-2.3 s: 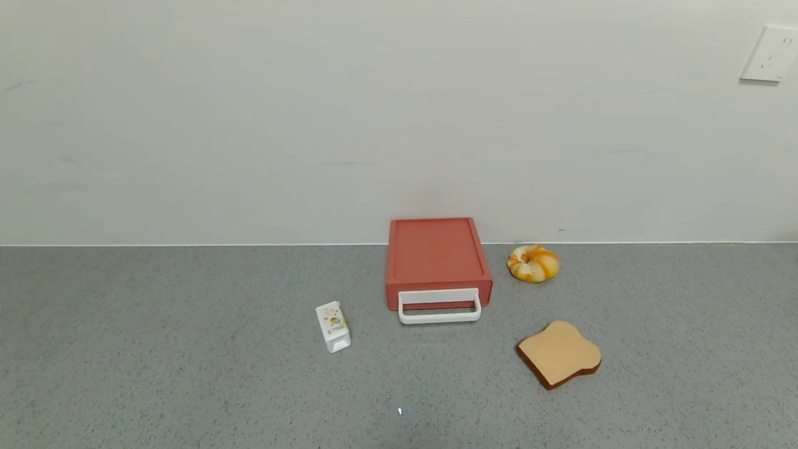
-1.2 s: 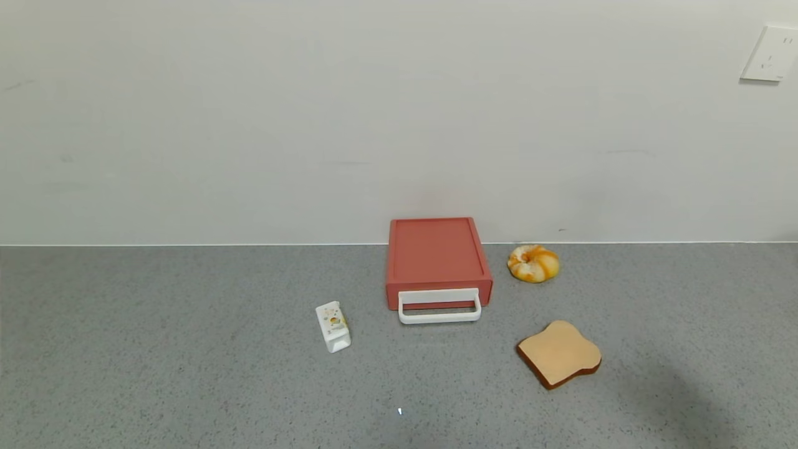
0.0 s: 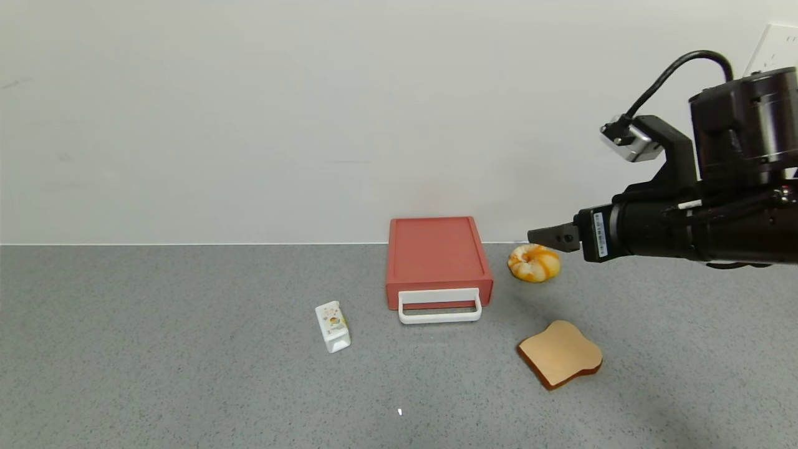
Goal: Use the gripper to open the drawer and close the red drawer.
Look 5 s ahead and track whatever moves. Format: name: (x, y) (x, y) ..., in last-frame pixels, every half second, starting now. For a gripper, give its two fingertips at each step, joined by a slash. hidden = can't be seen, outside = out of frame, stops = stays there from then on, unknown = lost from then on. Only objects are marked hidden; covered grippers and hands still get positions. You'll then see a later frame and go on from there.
robot's right gripper: (534, 235)/(591, 223) (481, 262)/(539, 245) (452, 277)/(512, 266) (431, 289)/(488, 282) (423, 301)/(478, 297) (416, 299)/(469, 297) (417, 299)/(469, 297) (417, 300)/(468, 300) (416, 306)/(467, 304) (414, 315)/(466, 312) (415, 327)/(468, 321)

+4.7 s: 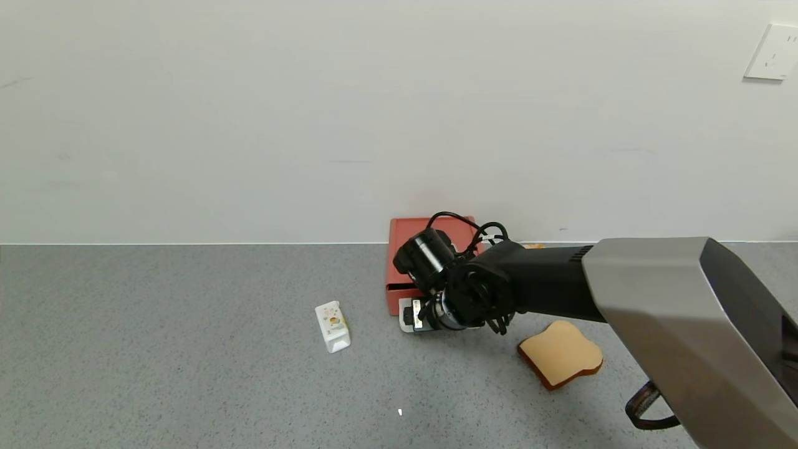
red drawer with white handle: (440, 278) (441, 285) (441, 293) (441, 296) (441, 296) (442, 300) (443, 310) (444, 320) (445, 328) stops
robot's right gripper: (415, 319)/(467, 314) (416, 331)/(469, 325) (415, 341)/(471, 334) (417, 339)/(473, 332) (417, 339)/(472, 333) (418, 349)/(474, 341) (421, 362)/(479, 353) (418, 373)/(478, 362) (416, 385)/(479, 374) (415, 391)/(479, 381) (410, 396)/(475, 386)

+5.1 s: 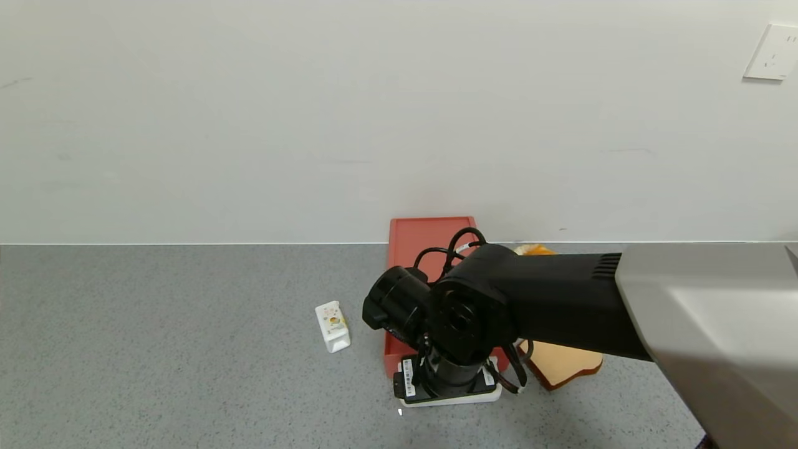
red drawer with white handle: (445, 333) (445, 333) (445, 333) (445, 333) (445, 338) (445, 346) stops
robot's right gripper: (410, 396)/(475, 386) (415, 382)/(480, 374) (418, 385)/(482, 377) (418, 388)/(481, 381) (412, 398)/(477, 391) (410, 408)/(476, 401) (411, 401)/(478, 394) (420, 368)/(492, 352) (481, 306)/(540, 293) (575, 279)/(628, 273) (619, 284)/(665, 279)

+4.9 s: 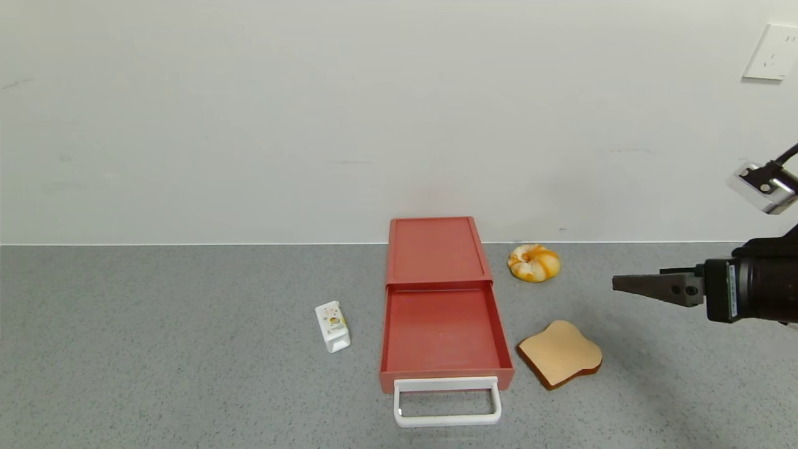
robot's right gripper: (613, 281)/(660, 276) (623, 289)/(669, 284) (623, 284)/(669, 279) (588, 278)/(652, 274) (493, 310)/(568, 304) (450, 364)/(524, 353) (433, 398)/(505, 385) (417, 395)/(487, 386) (417, 393)/(484, 385) (413, 382)/(479, 375) (410, 372)/(474, 365)

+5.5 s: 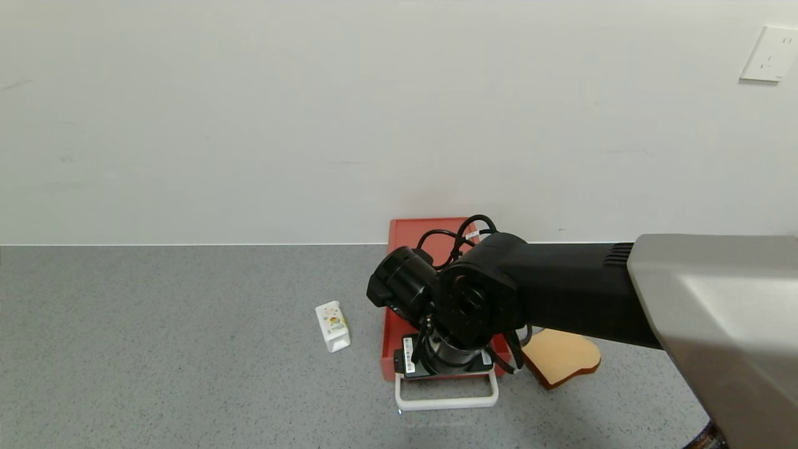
red drawer with white handle: (444, 335) (443, 325) (443, 316) (443, 306) (441, 298) (441, 291) (440, 284) (439, 277) stops
robot's right gripper: (411, 364)/(473, 357) (410, 354)/(470, 347) (409, 343)/(467, 336) (406, 332)/(463, 326) (405, 325)/(461, 319) (403, 315)/(457, 311) (400, 308)/(453, 304) (401, 299)/(452, 295) stops

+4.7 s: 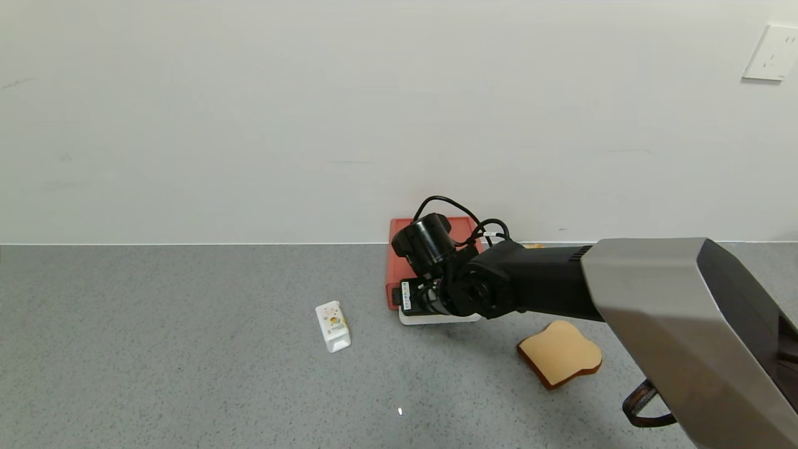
robot's right gripper: (402, 296)/(452, 291) (402, 296)/(452, 291) (411, 297)/(466, 289) (445, 286)/(503, 270) (523, 293)/(581, 271) (629, 302)/(690, 280) outside outside outside outside outside

